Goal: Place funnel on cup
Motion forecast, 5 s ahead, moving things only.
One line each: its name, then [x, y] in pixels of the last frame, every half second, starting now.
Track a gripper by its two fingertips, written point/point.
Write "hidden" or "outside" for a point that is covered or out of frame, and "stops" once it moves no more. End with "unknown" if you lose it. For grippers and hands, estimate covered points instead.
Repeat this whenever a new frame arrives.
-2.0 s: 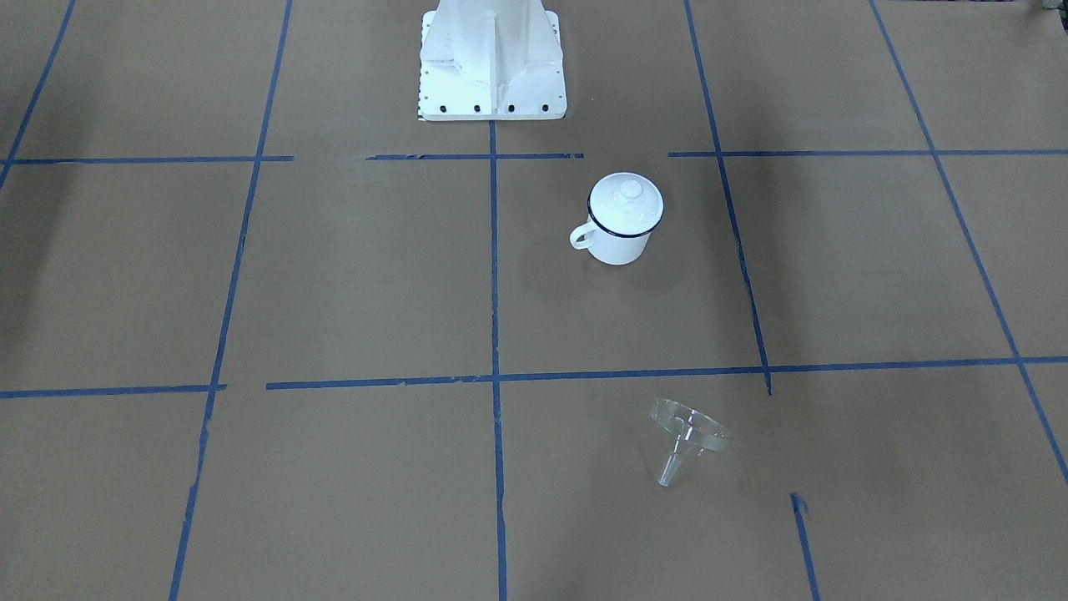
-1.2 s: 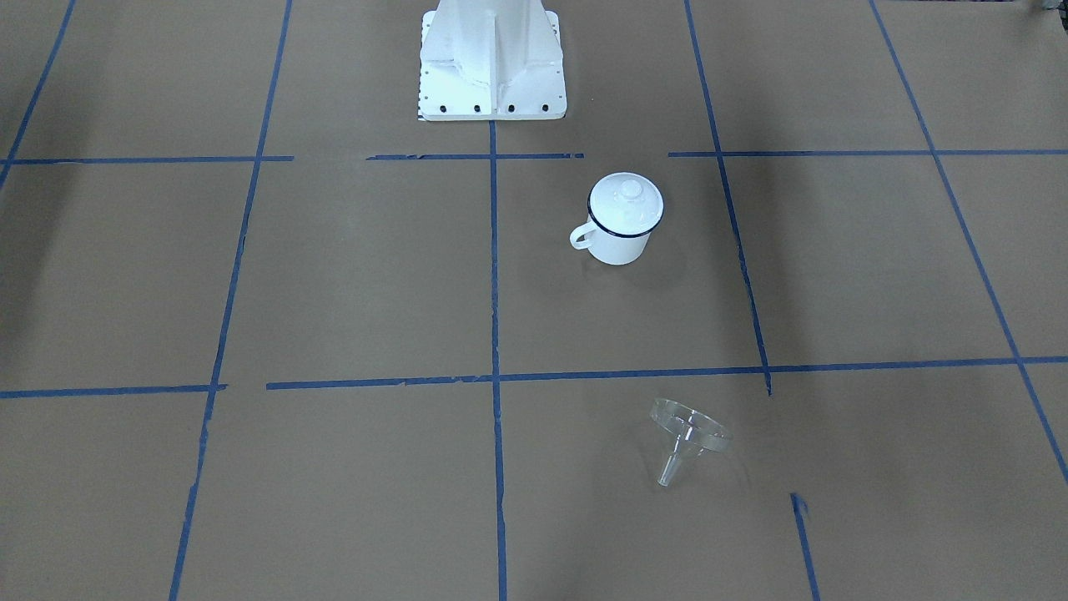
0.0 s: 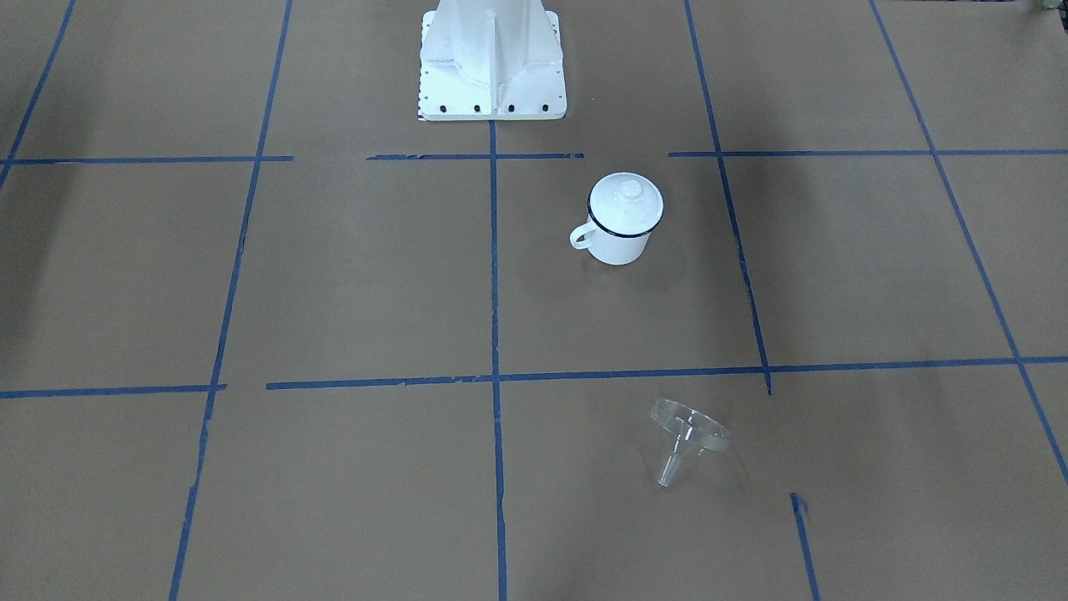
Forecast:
robot's left gripper: outside outside/[1018, 196] [915, 222]/[861, 237] [749, 219]/[693, 232] [678, 193]/[626, 208] [664, 187]/[616, 203] [660, 190]/[614, 205] [656, 190]/[614, 205] [652, 190]/[613, 202] [642, 192]/[620, 200] [651, 182]/[629, 188]

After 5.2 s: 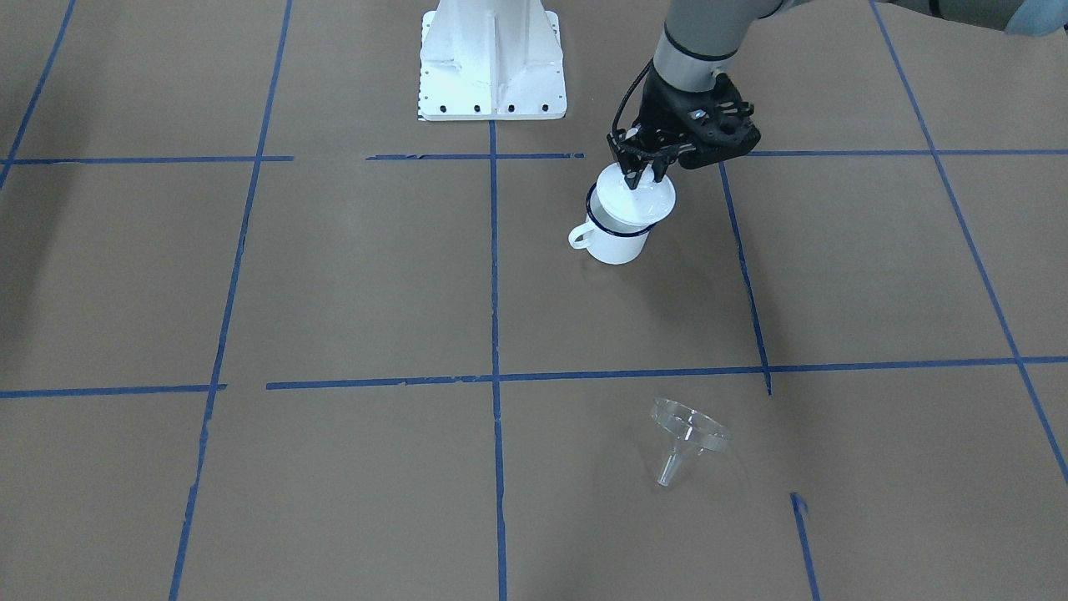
white round lid: [636, 194] [655, 184] [675, 173] [685, 185] stops
robot's left gripper: [676, 163]/[655, 169] [713, 140]/[693, 145] [696, 160]/[678, 165] [699, 179]/[682, 185] [712, 176]/[677, 188] [744, 183]/[700, 200] [785, 235]/[751, 253] [758, 332]/[746, 356] [737, 386]/[739, 414] [720, 412]/[732, 443] [708, 421]/[719, 452]

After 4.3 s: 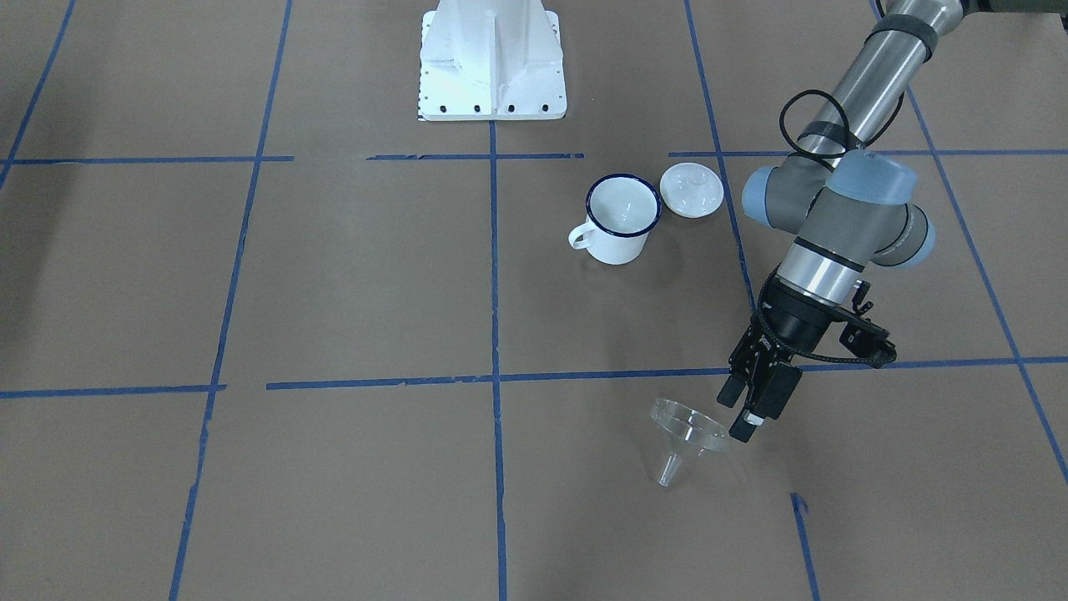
clear funnel: [686, 436] [686, 436] [686, 436] [688, 435] [689, 433] [690, 423] [685, 319] [679, 214] [666, 168] [646, 184] [629, 198]
robot's left gripper: [725, 407]/[736, 438] [711, 419]/[722, 451] [708, 427]/[718, 457] [705, 440]/[711, 460] [704, 451]/[704, 452] [693, 428]/[693, 430] [659, 293]/[658, 295] [657, 199]/[655, 201] [634, 196]/[632, 198] [620, 213]/[619, 216] [616, 222]/[614, 224]

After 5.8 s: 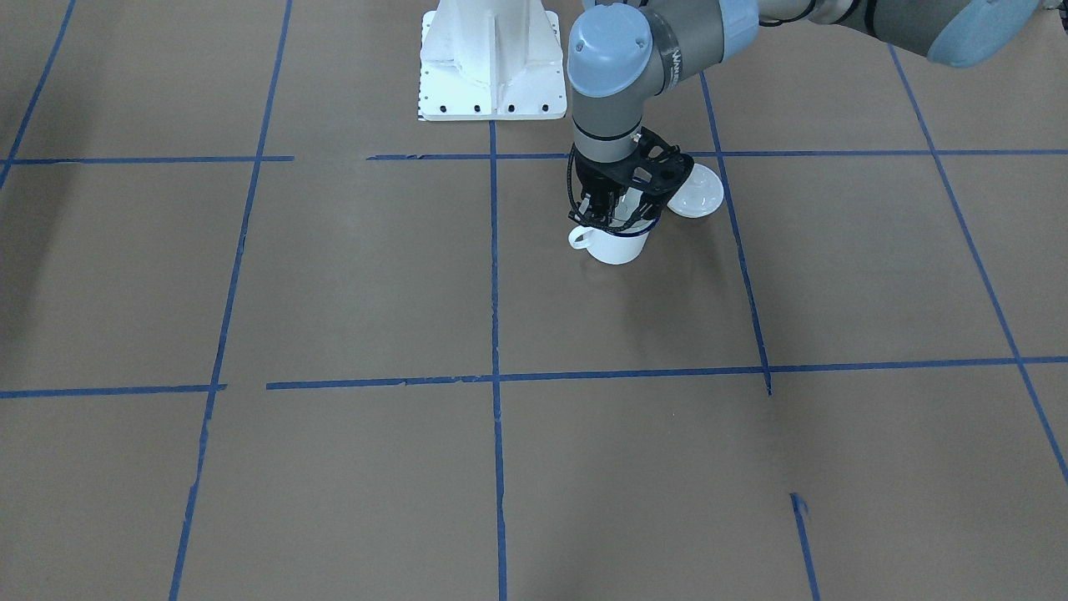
robot's left gripper: [606, 223]/[604, 224] [606, 225]/[605, 227] [606, 225]/[604, 227] [607, 229]/[605, 231] [609, 229]/[605, 233] [632, 213]/[593, 248] [740, 258]/[686, 287] [948, 295]/[885, 309] outside outside outside

